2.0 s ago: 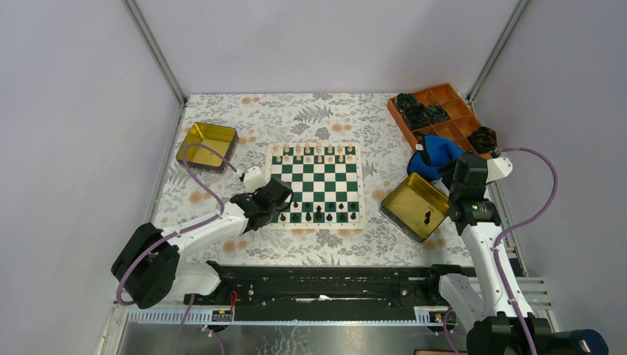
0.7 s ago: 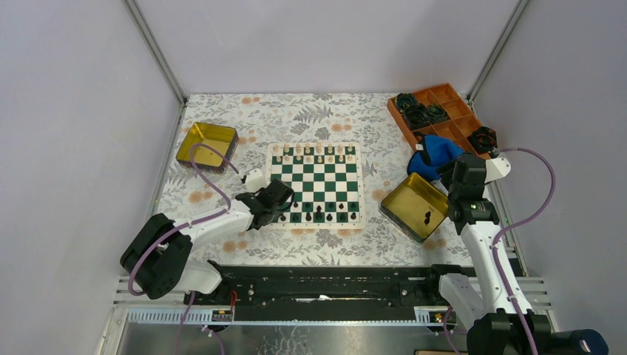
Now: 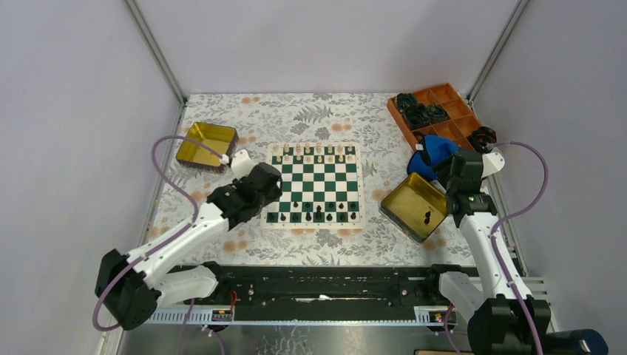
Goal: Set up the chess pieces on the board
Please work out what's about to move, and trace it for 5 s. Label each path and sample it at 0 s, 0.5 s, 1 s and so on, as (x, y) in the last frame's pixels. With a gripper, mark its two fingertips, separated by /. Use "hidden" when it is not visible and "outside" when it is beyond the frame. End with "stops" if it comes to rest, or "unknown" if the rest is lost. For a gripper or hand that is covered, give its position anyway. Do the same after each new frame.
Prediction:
robot's left gripper: (262, 194)/(275, 186) (265, 180)/(292, 174) (275, 182)/(302, 178) (275, 189)/(302, 188) (278, 186)/(305, 187) (278, 187)/(305, 188) (278, 189)/(304, 190) (278, 190)/(304, 190) (278, 190)/(304, 191) (275, 188)/(301, 188) (266, 174)/(294, 173)
robot's right gripper: (440, 164)/(451, 176) (410, 166)/(426, 175) (419, 177)/(438, 187) (417, 210)/(435, 220) (421, 208)/(436, 218) (425, 207)/(434, 214) (426, 210)/(432, 214) (428, 210)/(432, 214) (430, 212)/(430, 212) (433, 195)/(433, 195) (399, 169)/(399, 169)

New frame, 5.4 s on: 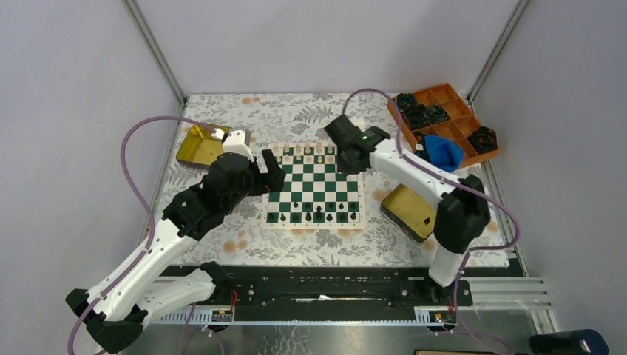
robot's left gripper: (255, 174)/(284, 172) (244, 176)/(273, 172) (238, 175)/(266, 170) (240, 177)/(267, 171) (241, 177)/(268, 171) (242, 178)/(269, 172) (243, 179)/(270, 173) (244, 180)/(271, 174) (246, 174)/(274, 168) (256, 166)/(285, 163) (301, 172)/(328, 180)
robot's right gripper: (346, 172)/(346, 172) (307, 177)/(307, 177) (289, 195)/(289, 195) (288, 203)/(288, 203) (283, 204)/(283, 204) (283, 205)/(283, 205) (285, 205)/(285, 205) (284, 208)/(290, 205) (279, 198)/(285, 196) (317, 163)/(323, 162) (400, 158)/(409, 161)

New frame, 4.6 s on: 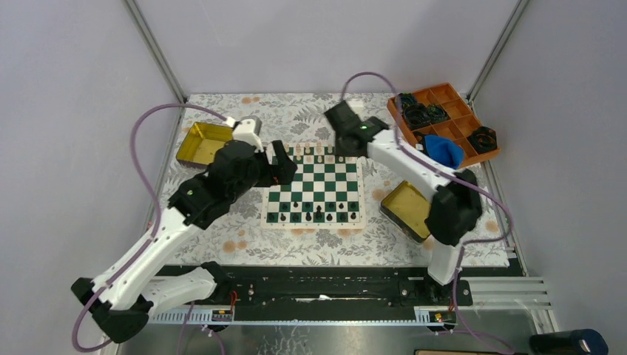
robot's left gripper: (267, 166)/(296, 165) (320, 176)/(346, 188) (378, 190)/(397, 211) (407, 205)/(422, 225) (415, 205)/(426, 221) (418, 205)/(426, 217) (419, 207)/(425, 216) (421, 206)/(427, 214) (424, 209)/(428, 214) stops
robot's right gripper: (342, 152)/(349, 152) (410, 169)/(419, 172) (460, 166)/(472, 177) (492, 160)/(501, 173) (495, 151)/(503, 164) (495, 148)/(502, 161) (493, 148)/(501, 160) stops

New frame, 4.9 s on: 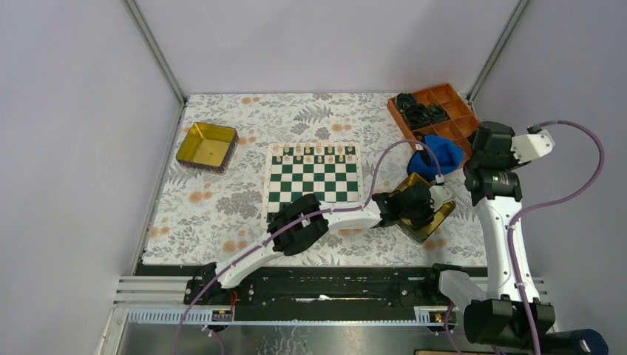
robot's left gripper: (427, 212)/(427, 213) (425, 209)/(425, 209) (408, 173)/(408, 173) (329, 162)/(329, 162) (291, 172)/(291, 172) (279, 182)/(279, 182) (271, 194)/(271, 194) (268, 201)/(268, 201) stops
robot's right gripper: (490, 146)/(498, 159) (489, 147)/(496, 159) (488, 146)/(496, 158) (480, 147)/(489, 159) (471, 150)/(479, 160) (466, 150)/(475, 161) (464, 149)/(473, 160) (459, 147)/(468, 158) stops

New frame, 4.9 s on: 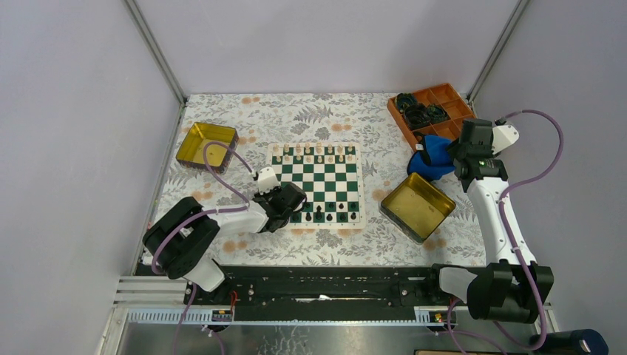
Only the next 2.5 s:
robot's left gripper: (272, 200)/(272, 200) (269, 203)/(275, 201) (269, 202)/(276, 199) (269, 188)/(278, 183) (245, 166)/(272, 153) (234, 164)/(265, 156)
robot's right gripper: (456, 148)/(465, 159) (456, 148)/(465, 159) (455, 148)/(465, 159) (454, 148)/(464, 159) (435, 142)/(451, 151) (406, 147)/(431, 151)

